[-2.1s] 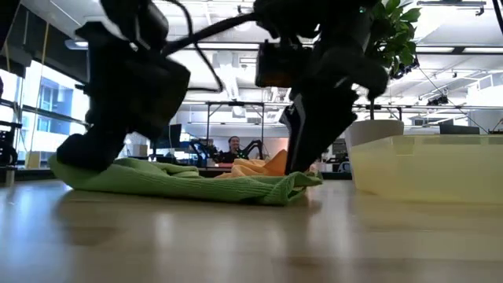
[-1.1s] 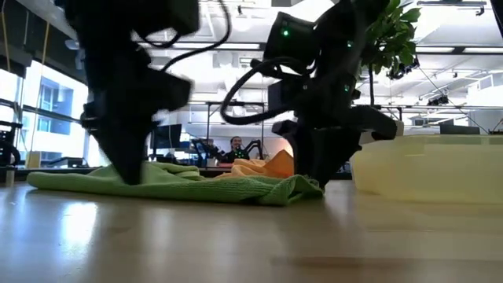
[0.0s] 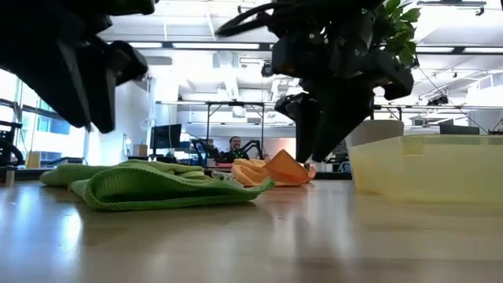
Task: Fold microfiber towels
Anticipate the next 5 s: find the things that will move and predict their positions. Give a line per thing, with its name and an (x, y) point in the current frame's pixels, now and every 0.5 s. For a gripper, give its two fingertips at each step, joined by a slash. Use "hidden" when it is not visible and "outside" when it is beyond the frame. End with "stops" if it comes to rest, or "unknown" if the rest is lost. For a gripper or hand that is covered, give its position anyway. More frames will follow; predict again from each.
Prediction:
green microfiber towel: (155, 188) (157, 189) (161, 186) (168, 177) (167, 173) (143, 197) (143, 197) (144, 198) (143, 199) (151, 180) (156, 163)
robot's left gripper: (114, 130)/(93, 125) (116, 184)/(88, 193) (131, 199)/(129, 200) (194, 144)/(194, 143) (154, 116)/(154, 116) (119, 115)/(99, 96) (122, 142)/(75, 140) (125, 186)/(68, 198) (99, 215)/(76, 221) (151, 159)/(151, 159) (191, 85)/(191, 84)
robot's right gripper: (315, 160)/(301, 161) (313, 159)/(299, 160) (310, 157)/(297, 159) (285, 132)/(271, 137) (296, 147)/(281, 151) (294, 148)/(279, 152) (296, 149)/(281, 154) (297, 151)/(283, 155) (301, 154)/(286, 158) (295, 133)/(280, 139) (303, 103)/(288, 110)

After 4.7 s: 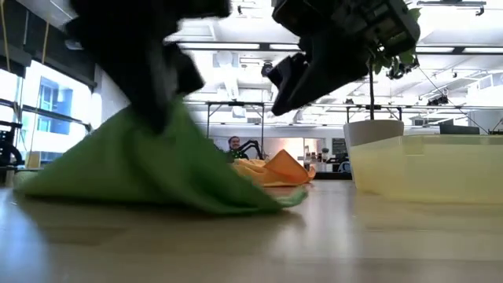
green microfiber towel: (157, 167) (155, 161) (154, 155) (135, 150) (112, 156) (99, 171) (101, 177) (102, 178) (101, 178) (102, 179) (150, 181)
robot's left gripper: (184, 125)/(184, 125) (166, 102)/(166, 102) (192, 104)/(192, 104) (181, 96)/(181, 96) (110, 78)/(109, 78) (64, 132)/(55, 130) (73, 148)/(57, 146) (75, 148)/(58, 145) (68, 148)/(51, 145) (66, 146)/(49, 143) (54, 98)/(37, 82)
robot's right gripper: (292, 105)/(277, 112) (303, 76)/(289, 84) (264, 61)/(255, 69) (254, 87)/(245, 94) (255, 83)/(245, 91) (248, 74)/(237, 89) (225, 120)/(210, 137) (207, 156)/(198, 161) (165, 218)/(165, 205) (187, 238)/(186, 234) (267, 162)/(266, 162)

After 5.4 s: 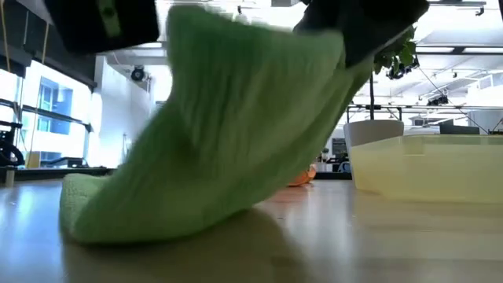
green microfiber towel: (216, 134) (219, 140) (165, 149) (161, 167) (159, 167) (161, 175) (165, 186) (163, 187) (156, 188) (159, 184) (171, 180)
robot's right gripper: (342, 61)/(342, 61) (301, 49)/(301, 49) (196, 82)/(196, 82) (179, 109)/(179, 109) (176, 111)/(176, 111) (193, 106)/(195, 108) (226, 95)/(212, 103) (200, 137)/(185, 133) (168, 206)/(161, 191) (174, 202)/(170, 187) (191, 215)/(191, 215)

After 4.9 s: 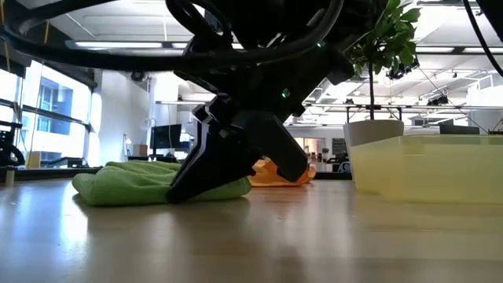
green microfiber towel: (161, 185) (208, 160) (274, 126) (328, 104) (359, 116) (389, 127) (427, 145) (452, 163) (461, 169) (466, 172) (468, 173)
robot's right gripper: (188, 221)/(187, 220) (240, 132)/(240, 132) (285, 48)/(285, 48) (334, 39)/(334, 39) (391, 63)/(391, 63) (426, 69)/(426, 69) (501, 122)/(501, 122) outside outside outside outside

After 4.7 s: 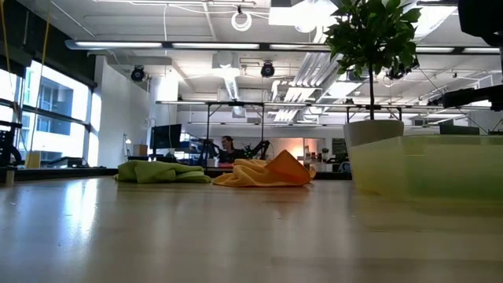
robot's left gripper: outside outside outside outside outside outside outside outside (112, 192)/(112, 192) (178, 171)/(178, 171) (176, 67)/(176, 67)
robot's right gripper: outside outside/(497, 104) (435, 29)/(415, 43) outside (329, 19)/(327, 38) (325, 21)/(324, 39) (324, 21)/(323, 40) (320, 22)/(320, 39) (320, 22)/(320, 39) (307, 13)/(309, 31) (224, 52)/(232, 71)

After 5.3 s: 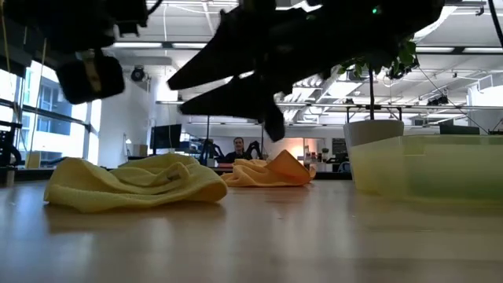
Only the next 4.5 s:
yellow microfiber towel: (134, 185) (145, 185) (211, 185) (211, 185) (211, 185) (211, 185) (240, 162) (269, 140) (299, 118) (333, 124)
robot's left gripper: (109, 21)/(109, 21) outside outside (139, 42)/(129, 19) (177, 81)/(172, 69) (175, 74)/(171, 58) (172, 63)/(166, 45) (168, 42)/(153, 24) outside outside
robot's right gripper: (169, 84)/(180, 105) (179, 198)/(192, 200) (267, 185)/(264, 181) (298, 135)/(297, 137) (238, 135)/(243, 149) (243, 200)/(244, 198) (261, 212)/(261, 212) (305, 105)/(305, 105) outside outside

